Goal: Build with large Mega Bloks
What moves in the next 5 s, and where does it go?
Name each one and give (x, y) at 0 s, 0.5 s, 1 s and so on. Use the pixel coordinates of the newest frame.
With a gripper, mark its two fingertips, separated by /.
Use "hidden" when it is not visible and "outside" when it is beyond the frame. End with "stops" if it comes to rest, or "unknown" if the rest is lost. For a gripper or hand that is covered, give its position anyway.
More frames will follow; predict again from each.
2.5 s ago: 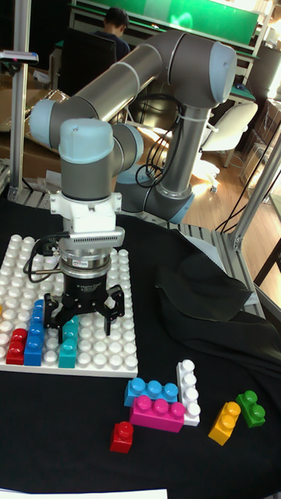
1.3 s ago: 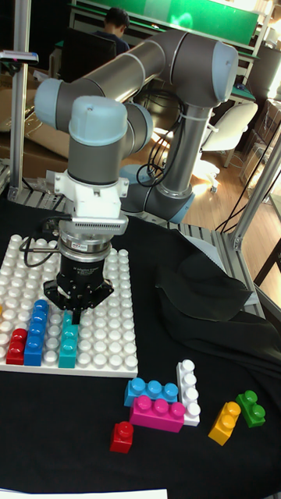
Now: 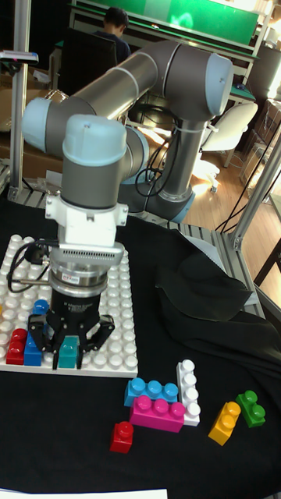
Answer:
small red block: (122, 437) (122, 437) (122, 437) (122, 437) (122, 437) (122, 437) (122, 437) (122, 437) (122, 437) (122, 437) (117, 429)
black two-finger gripper: (55, 369)/(79, 368) (57, 380)/(80, 380) (60, 391)/(84, 391) (70, 402)/(101, 397) (74, 413)/(110, 409) (79, 420)/(118, 417) (86, 420)/(125, 417) (91, 426)/(135, 426) (95, 435)/(141, 438) (98, 447)/(141, 449) (96, 444)/(133, 445)

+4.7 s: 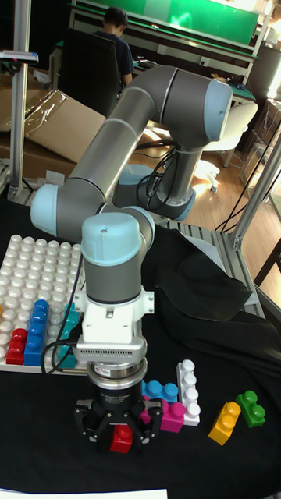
small red block: (122, 437) (113, 423) (105, 410) (101, 393) (101, 374) (101, 355) (99, 346) (95, 343) (93, 348) (91, 355) (92, 357)
black two-finger gripper: (99, 452)/(140, 454) (95, 438)/(129, 440) (91, 425)/(117, 426) (89, 409)/(112, 409) (89, 390)/(111, 391) (89, 372)/(110, 373) (87, 363)/(107, 365) (82, 361)/(103, 363) (79, 365)/(100, 368) (78, 371)/(99, 374) (78, 373)/(99, 376)

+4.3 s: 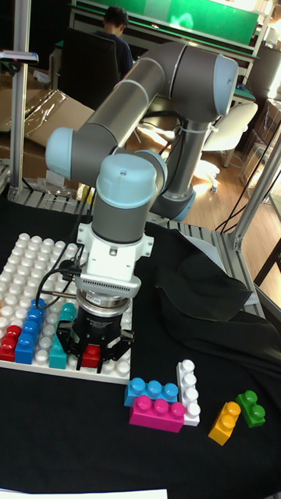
small red block: (91, 354) (91, 356) (92, 358) (92, 360) (91, 361) (91, 361) (90, 361) stops
black two-finger gripper: (78, 370)/(99, 373) (78, 372)/(99, 375) (78, 374)/(99, 377) (79, 376)/(99, 379) (78, 377)/(99, 379) (78, 378)/(98, 380) (71, 379)/(106, 380) (65, 380)/(113, 380) (64, 378)/(108, 376) (74, 369)/(95, 368) (82, 360)/(88, 361)

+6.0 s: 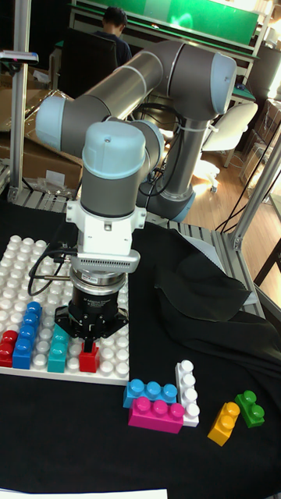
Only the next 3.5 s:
black two-finger gripper: (86, 352)/(90, 353) (88, 351)/(91, 351) (90, 350)/(93, 350) (91, 349)/(94, 349) (86, 349)/(90, 349) (82, 350)/(86, 350) (75, 339)/(79, 339) (67, 325)/(71, 325)

